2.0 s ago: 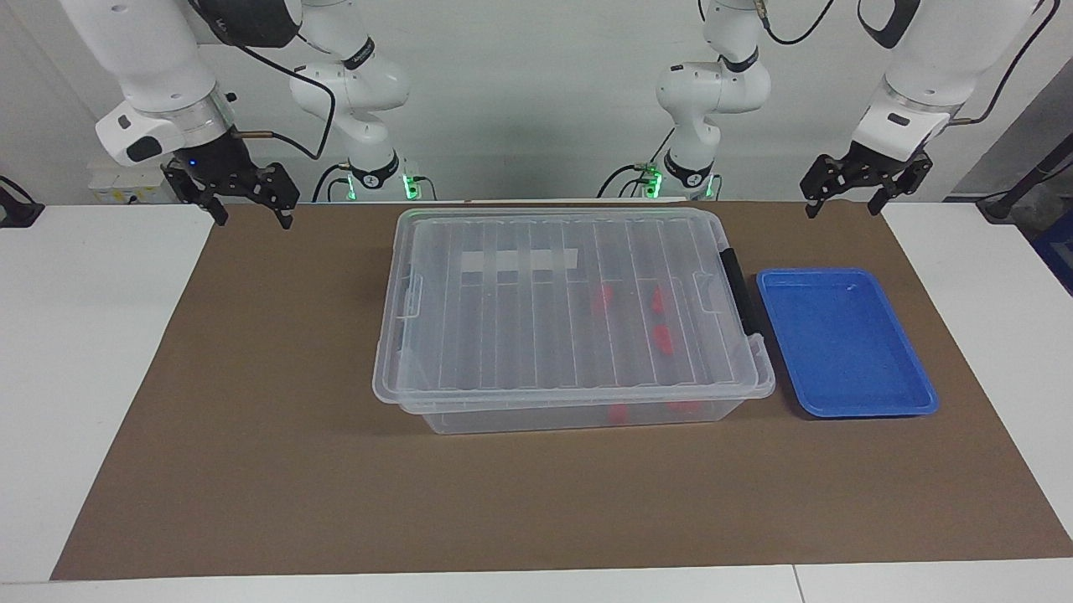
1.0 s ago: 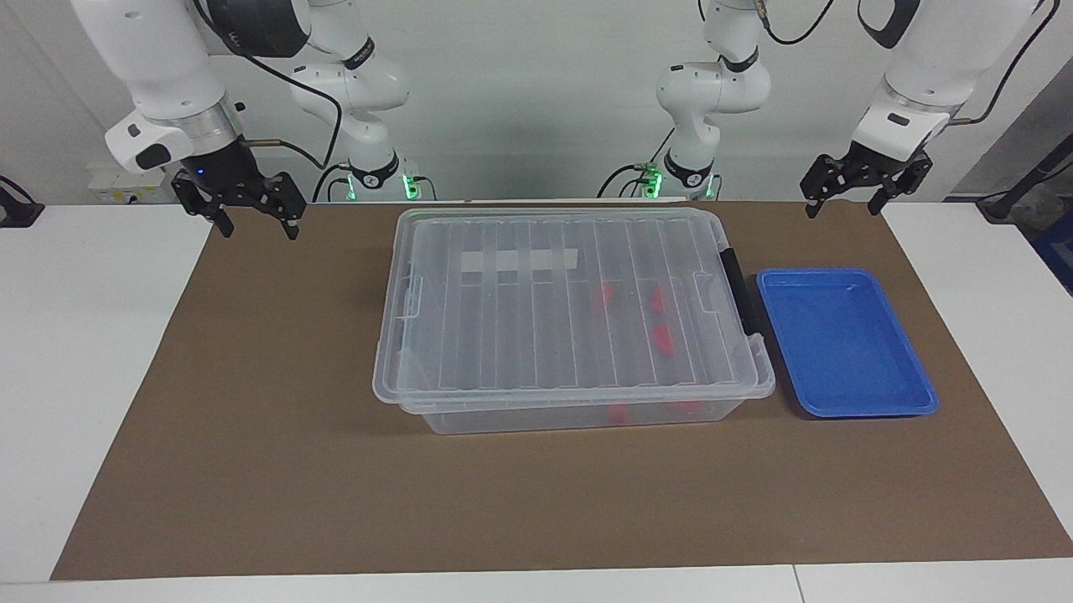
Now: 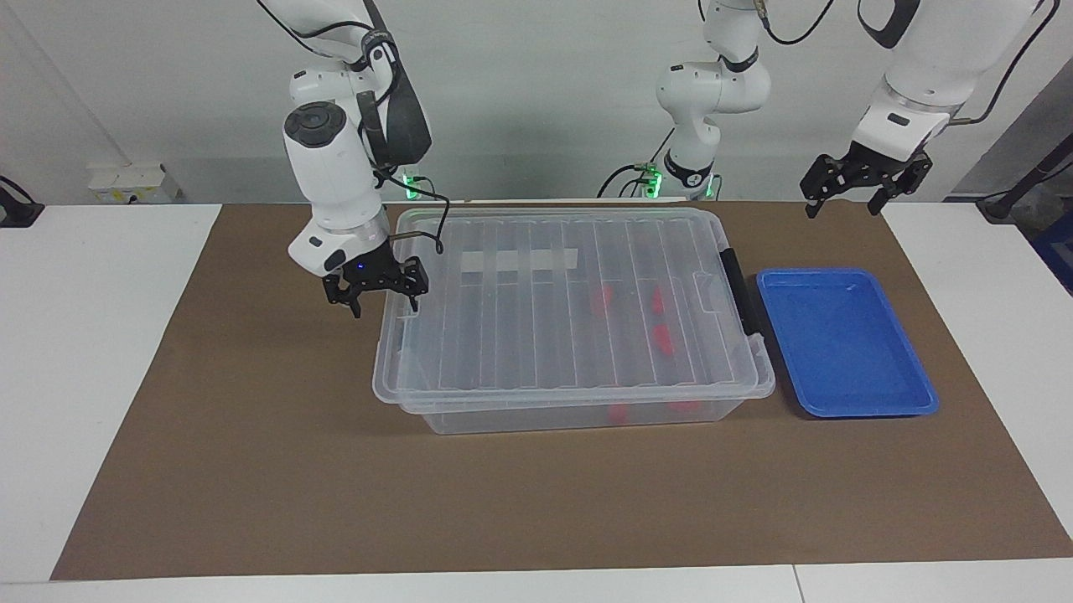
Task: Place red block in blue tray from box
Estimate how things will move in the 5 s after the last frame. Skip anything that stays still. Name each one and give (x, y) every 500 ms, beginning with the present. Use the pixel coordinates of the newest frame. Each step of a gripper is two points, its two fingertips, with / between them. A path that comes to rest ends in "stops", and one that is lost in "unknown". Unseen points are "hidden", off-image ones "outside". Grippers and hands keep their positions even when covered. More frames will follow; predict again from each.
clear plastic box lid: (562, 303) (561, 303) (556, 303) (546, 303) (523, 303) (505, 303) (480, 303) (470, 303) (461, 303) (449, 303) (444, 303)
robot's left gripper: (815, 213)/(873, 209) (815, 213)/(873, 209) (815, 213)/(873, 209) (815, 213)/(873, 209) (809, 213)/(867, 210) (782, 213)/(841, 210) (745, 226)/(797, 213) (715, 232)/(759, 216) (706, 241)/(747, 225) (694, 250)/(731, 232) (660, 282)/(698, 265)
robot's right gripper: (360, 313)/(413, 308) (356, 317)/(408, 311) (338, 320)/(391, 315) (320, 322)/(373, 318) (300, 321)/(353, 319) (274, 316)/(328, 315) (263, 314)/(317, 313) (249, 310)/(304, 311) (238, 308)/(293, 310) (228, 307)/(284, 309) (225, 306)/(280, 308)

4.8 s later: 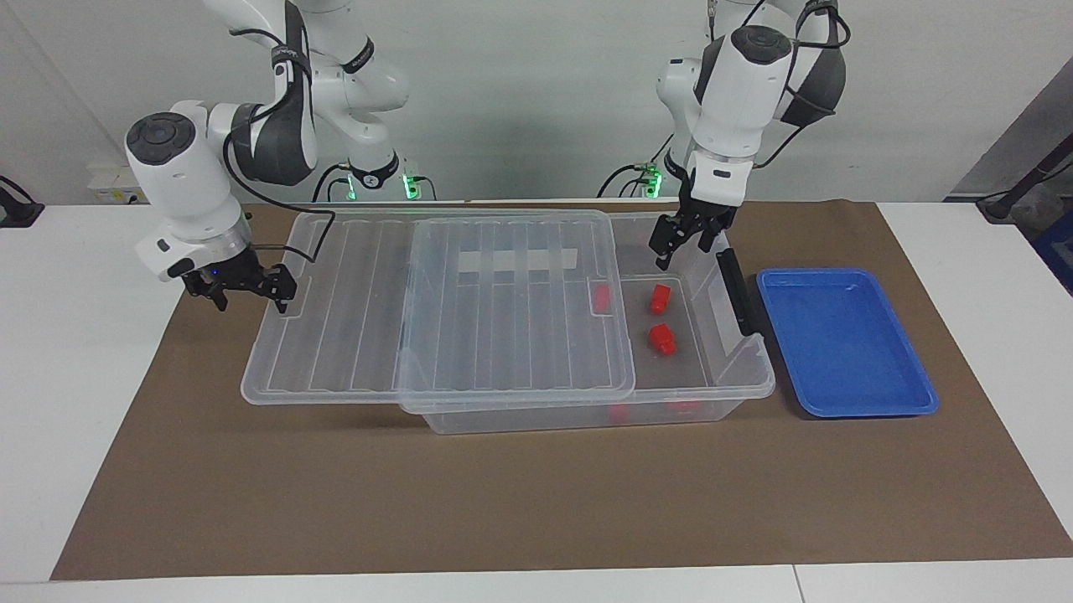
red block: (662, 340) (662, 340) (662, 340) (662, 340) (662, 340) (662, 340) (664, 340) (666, 340) (671, 321) (678, 294) (738, 273)
robot's left gripper: (666, 266)/(704, 249) (654, 296)/(692, 280) (653, 314)/(694, 301) (650, 325)/(690, 314) (645, 335)/(684, 324) (644, 338)/(681, 326) (646, 340)/(675, 330) (653, 340)/(666, 335) (657, 325)/(672, 320) (667, 282)/(684, 277) (735, 250)/(753, 247)
robot's right gripper: (225, 306)/(281, 309) (224, 303)/(279, 306) (222, 301)/(278, 304) (206, 271)/(266, 275) (189, 232)/(251, 236) (201, 204)/(261, 207) (202, 205)/(262, 208) (202, 205)/(262, 208) (203, 206)/(263, 209) (203, 206)/(263, 209) (196, 216)/(257, 220)

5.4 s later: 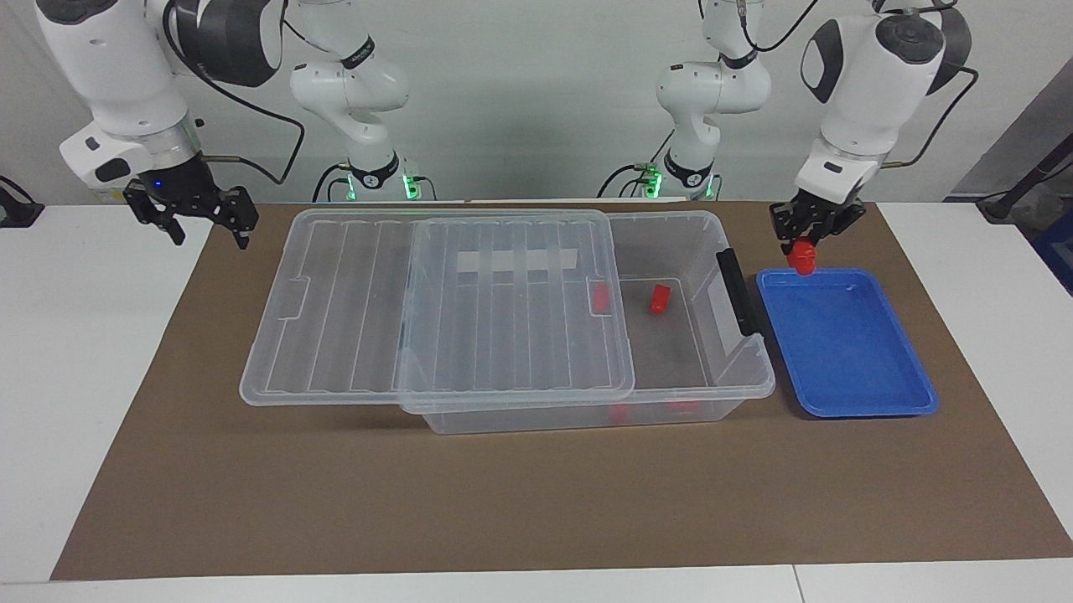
clear plastic box lid: (443, 303) (443, 303) (443, 303) (443, 303) (454, 303) (480, 303) (509, 303) (535, 303) (544, 303) (554, 303) (563, 303)
red block: (803, 256) (853, 259) (872, 270) (870, 289) (850, 308) (832, 317) (835, 326) (842, 335) (838, 345) (837, 355) (837, 357)
robot's left gripper: (813, 249)/(833, 247) (869, 242)/(890, 243) (858, 266)/(878, 266) (860, 285)/(878, 285) (828, 308)/(844, 305) (816, 315)/(832, 312) (832, 322)/(848, 320) (830, 333)/(847, 331) (826, 345)/(842, 344) (826, 352)/(841, 350) (817, 354)/(849, 351)
robot's right gripper: (188, 255)/(235, 258) (223, 298)/(224, 298) (236, 311)/(236, 311) (252, 315)/(252, 315) (279, 317)/(279, 317) (306, 317)/(307, 317) (336, 316)/(337, 316) (355, 314)/(356, 314) (369, 313)/(369, 313) (374, 312)/(374, 312) (384, 310)/(385, 310)

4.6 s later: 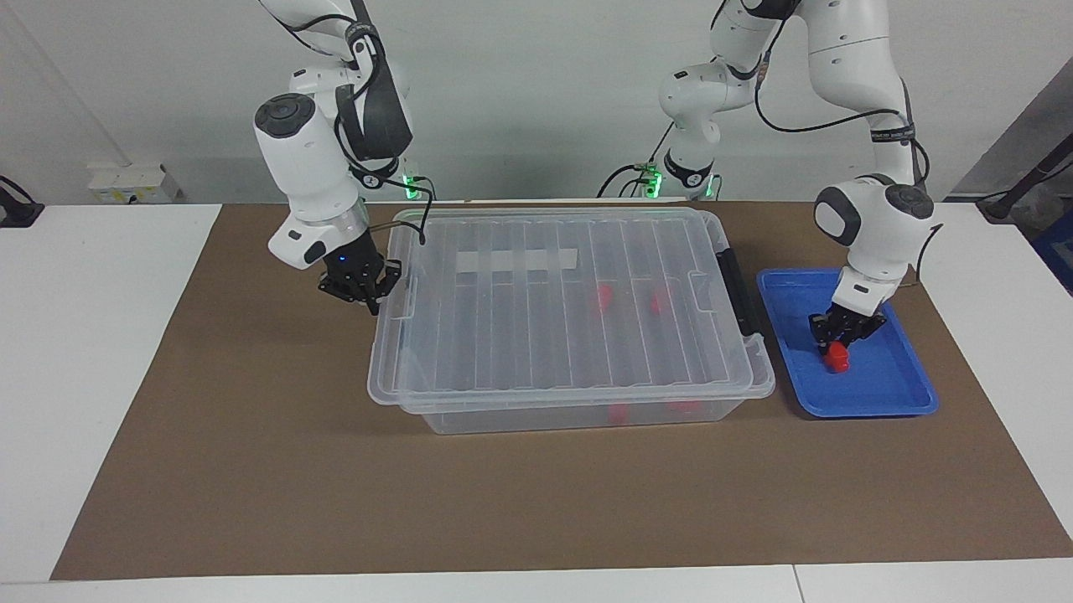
robot's left gripper: (826, 353)/(842, 351) (814, 353)/(853, 349) (813, 352)/(856, 348) (832, 322)/(878, 319) (857, 279)/(908, 276) (833, 252)/(885, 249) (772, 245)/(822, 241) (774, 209)/(827, 205) (784, 207)/(837, 203) stops
robot's right gripper: (376, 311)/(376, 311) (384, 310)/(385, 310) (383, 310)/(384, 310) (337, 305)/(338, 305) (262, 246)/(262, 246) (226, 217)/(266, 220) (218, 215)/(277, 219) stops

